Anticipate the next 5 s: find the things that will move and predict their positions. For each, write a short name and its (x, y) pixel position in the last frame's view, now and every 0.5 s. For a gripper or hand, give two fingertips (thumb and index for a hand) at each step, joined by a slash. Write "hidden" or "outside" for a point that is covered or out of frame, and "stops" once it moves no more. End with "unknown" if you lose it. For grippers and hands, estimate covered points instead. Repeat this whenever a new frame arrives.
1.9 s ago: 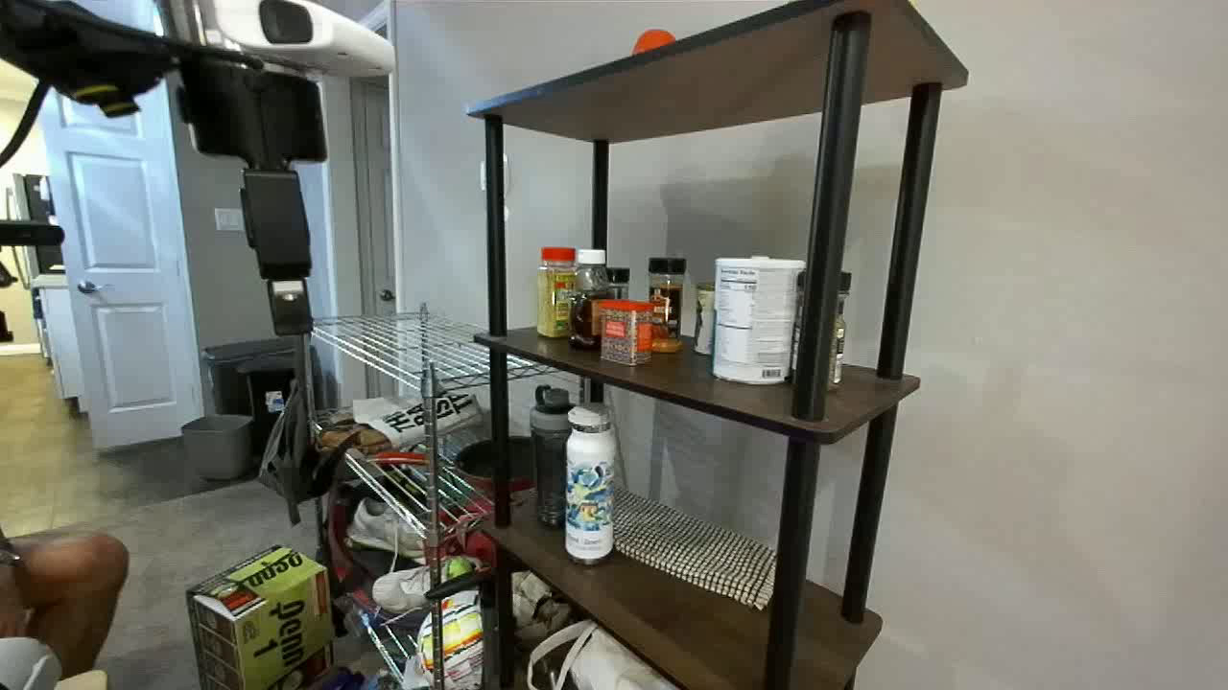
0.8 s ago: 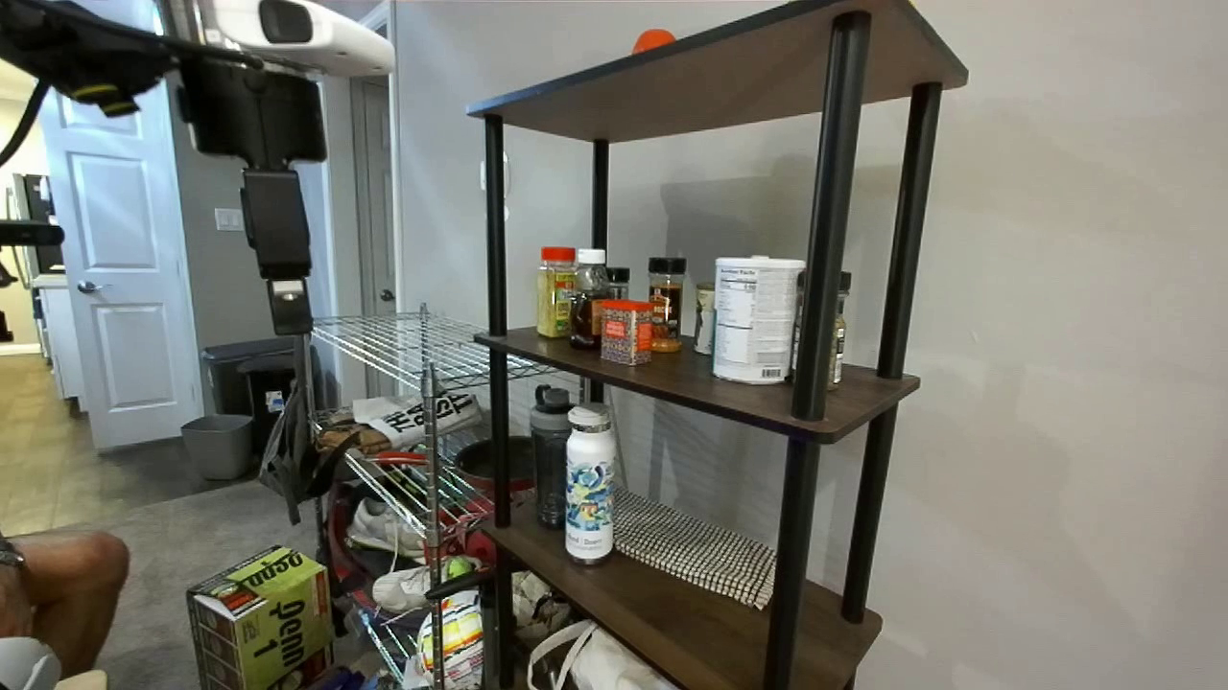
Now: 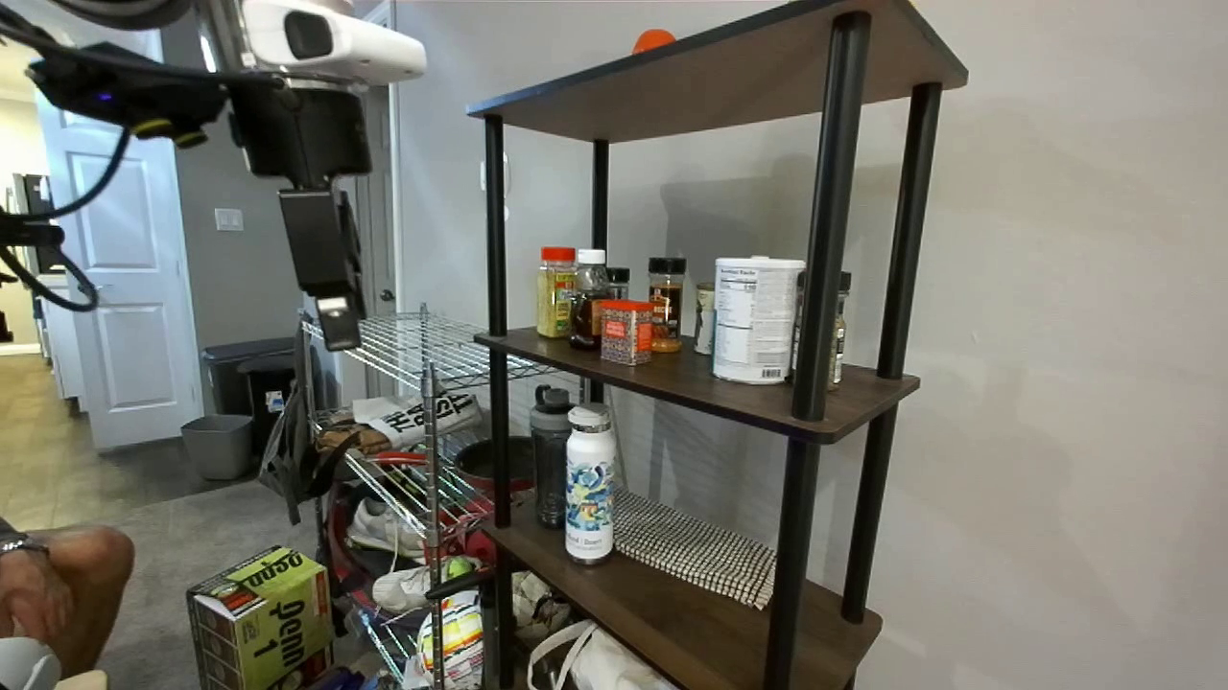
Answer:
gripper: (346, 348)/(356, 323) (406, 377)/(443, 341) (396, 395)/(468, 355) (416, 385)/(511, 344) (424, 397)/(542, 356) (402, 434)/(541, 398) (354, 450)/(495, 428) (353, 451)/(495, 430) (372, 464)/(484, 462) (437, 442)/(508, 460) (527, 395)/(578, 423)

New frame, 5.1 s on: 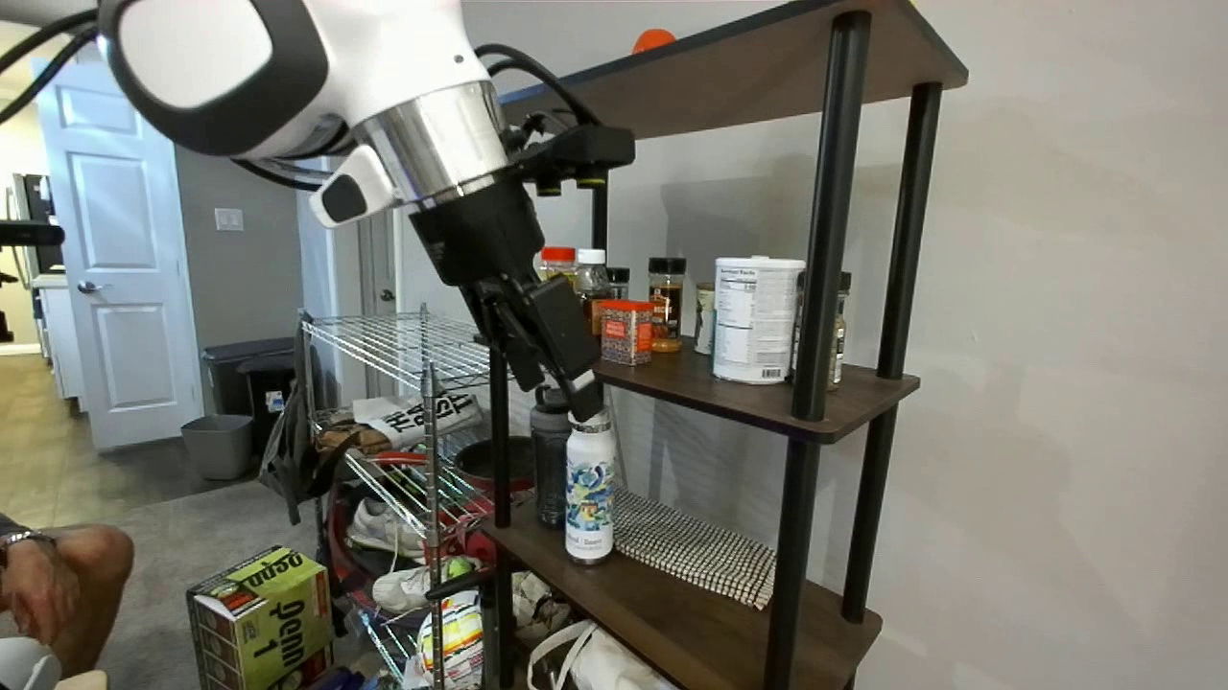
human hand with wristwatch on the right: (33, 617)/(54, 642) (34, 617)/(57, 644) (34, 617)/(57, 644) (33, 617)/(56, 644) (44, 609)/(67, 636) (57, 593)/(85, 613) (61, 597)/(90, 623) (58, 600)/(87, 627) stops
human hand on the left: outside outside outside outside (2, 540)/(12, 564) (14, 539)/(33, 558) (10, 525)/(29, 544) outside outside outside outside
gripper: (536, 389)/(586, 416) (546, 381)/(595, 404) (549, 369)/(600, 390) (570, 326)/(634, 337) (583, 296)/(650, 303) (633, 259)/(701, 260) (638, 252)/(706, 252) (639, 243)/(707, 243) (648, 236)/(718, 234) (695, 188)/(769, 180) (653, 244)/(714, 253)

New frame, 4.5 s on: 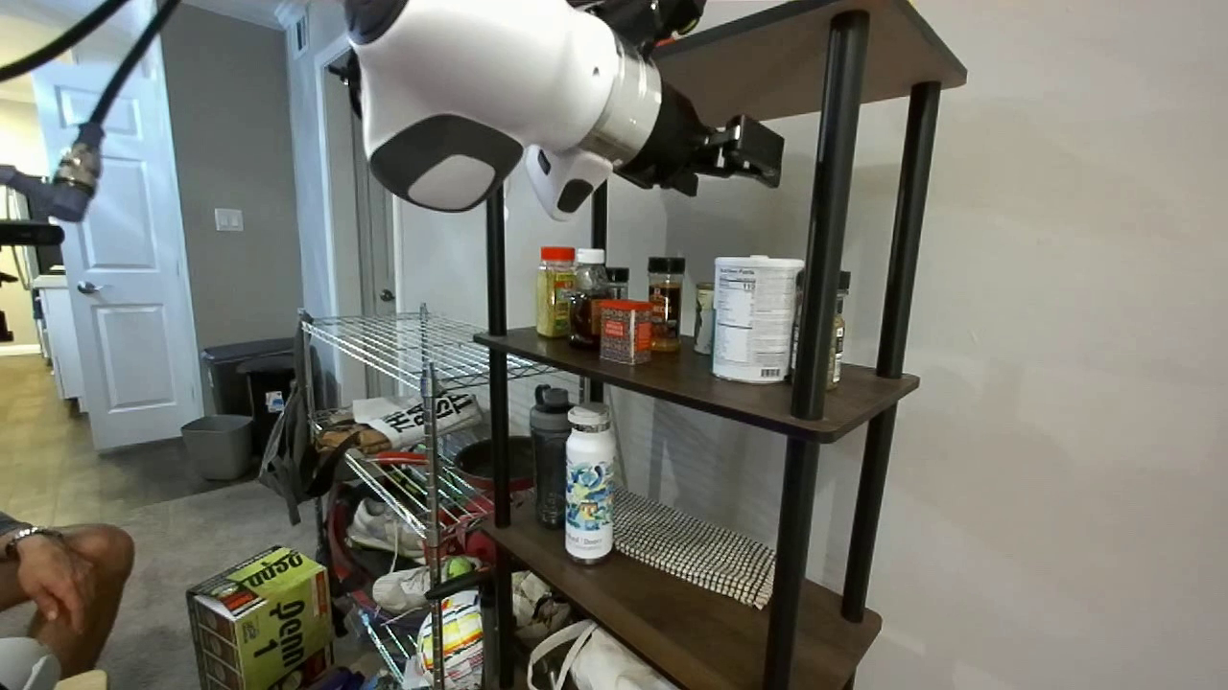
human hand with wristwatch on the right: (52, 606)/(79, 631) (53, 606)/(81, 627) (55, 606)/(84, 623) (60, 603)/(88, 619) (67, 599)/(93, 617) (73, 595)/(99, 614) (75, 599)/(100, 617) (72, 600)/(98, 619) (98, 565)/(122, 587) (131, 522)/(153, 547) (146, 509)/(167, 532)
gripper: (696, 186)/(770, 177) (655, 243)/(716, 252) (642, 235)/(697, 243) (639, 237)/(691, 244) (653, 221)/(706, 224) (648, 247)/(698, 257) (648, 252)/(697, 263) (645, 243)/(693, 253) (635, 248)/(682, 259) (651, 250)/(698, 262) (650, 254)/(696, 266)

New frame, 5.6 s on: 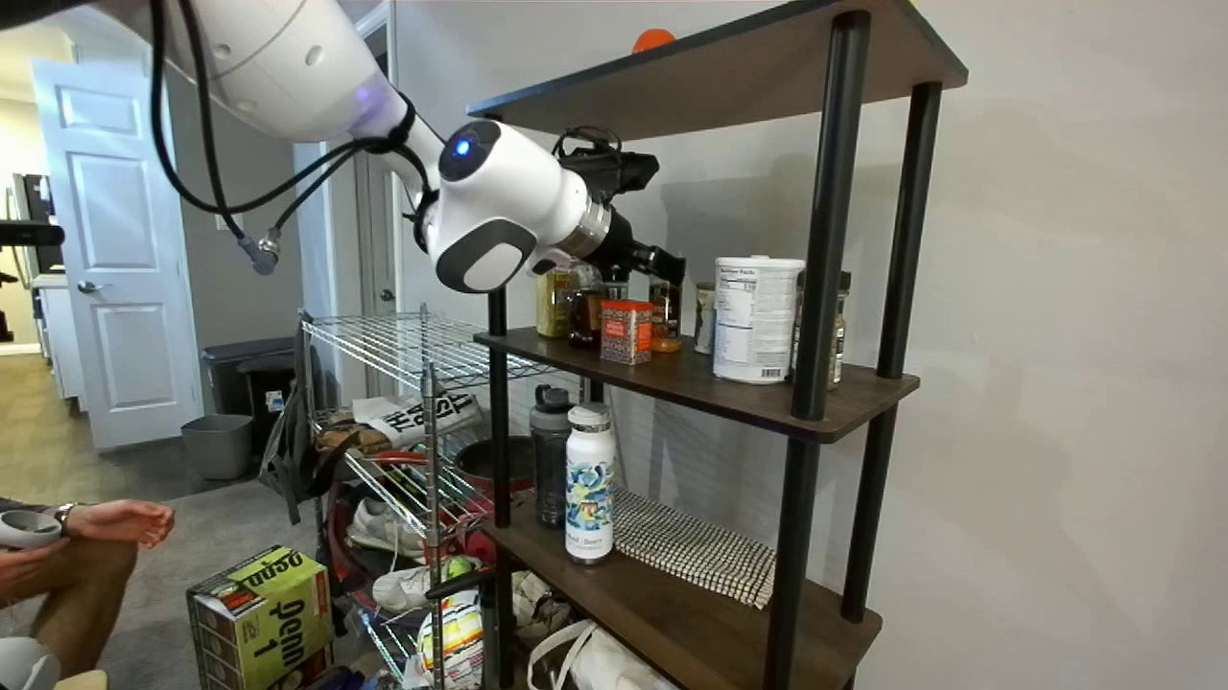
human hand on the left: (13, 529)/(63, 544) (11, 530)/(55, 546) (8, 532)/(48, 547) (5, 533)/(41, 548) (4, 535)/(35, 549) (2, 536)/(30, 550) (2, 538)/(25, 553) outside outside outside outside
gripper: (632, 266)/(676, 279) (649, 275)/(693, 289) (657, 260)/(702, 272) (675, 256)/(704, 264) (676, 256)/(705, 263) (684, 253)/(713, 259) (679, 251)/(718, 259) (674, 250)/(719, 261) (672, 264)/(717, 276) (673, 264)/(718, 276) (686, 260)/(715, 268)

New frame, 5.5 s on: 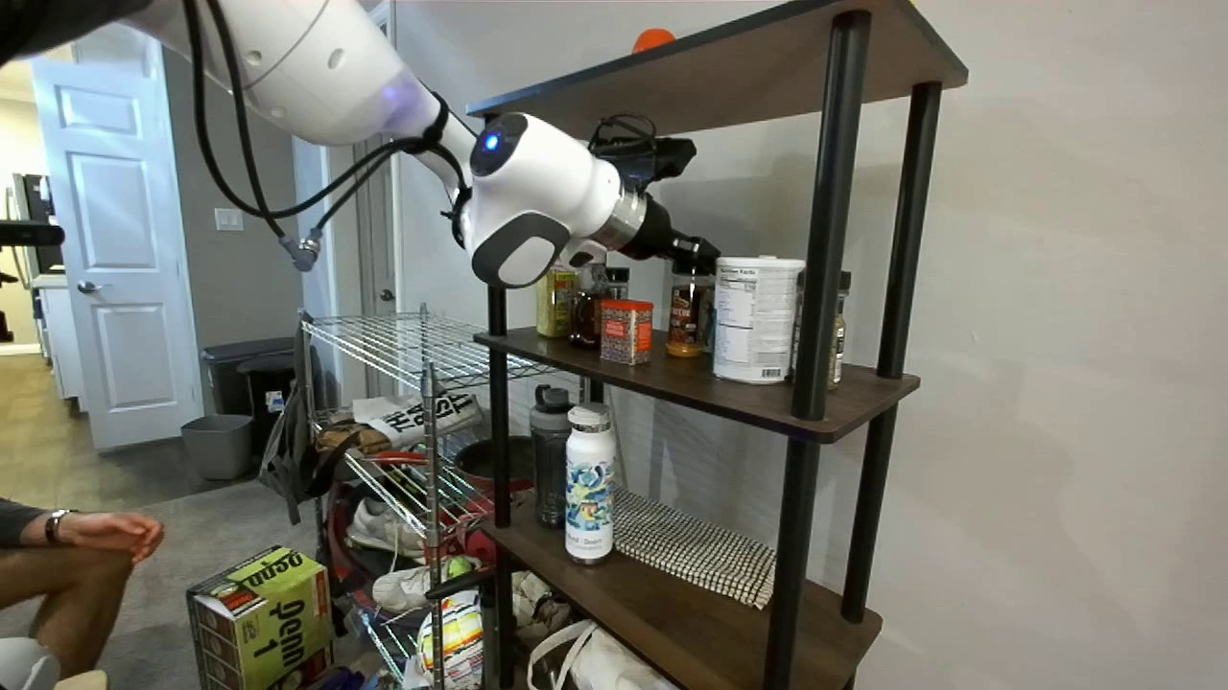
black-capped orange spice jar: (687, 309) (683, 296) (680, 283) (676, 279) (681, 272) (675, 270) (647, 301) (632, 311) (636, 316) (645, 322) (643, 335)
red-lidded spice tin: (626, 332) (626, 332) (626, 332) (626, 332) (626, 332) (624, 332) (599, 332) (591, 330) stops
gripper: (687, 260)/(715, 268) (681, 237)/(711, 242) (678, 233)/(707, 237) (675, 232)/(704, 236) (680, 224)/(709, 227) (677, 219)/(706, 222) (652, 248)/(678, 256) (637, 261)/(661, 270) (639, 258)/(662, 268) (664, 248)/(684, 258) (654, 268)/(671, 278)

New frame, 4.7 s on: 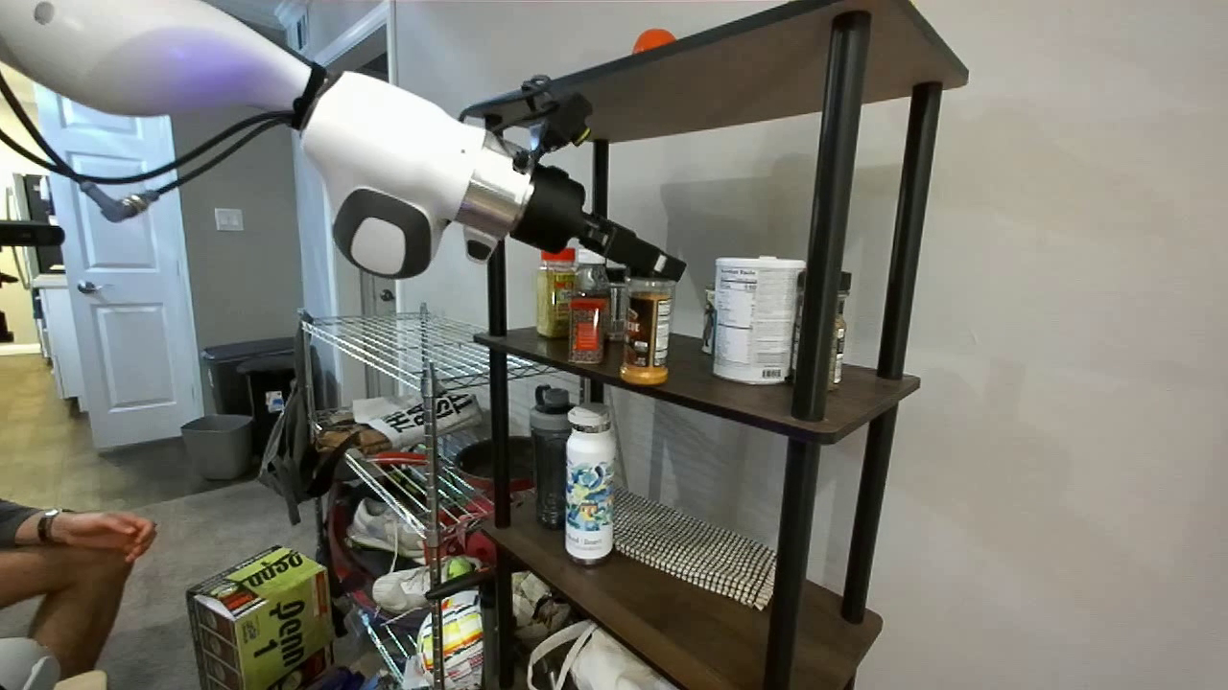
black-capped orange spice jar: (649, 324) (638, 345) (626, 368) (611, 390) (601, 403) (591, 414) (573, 425) (561, 455) (555, 497) (562, 534) (581, 546)
gripper: (661, 261)/(679, 272) (650, 270)/(665, 279) (641, 296)/(652, 308) (630, 320)/(638, 333) (626, 325)/(633, 340) (615, 340)/(619, 360) (597, 355)/(599, 378) (590, 388)/(589, 416) (587, 425)/(585, 455) (592, 476)/(591, 508) (634, 465)/(634, 498)

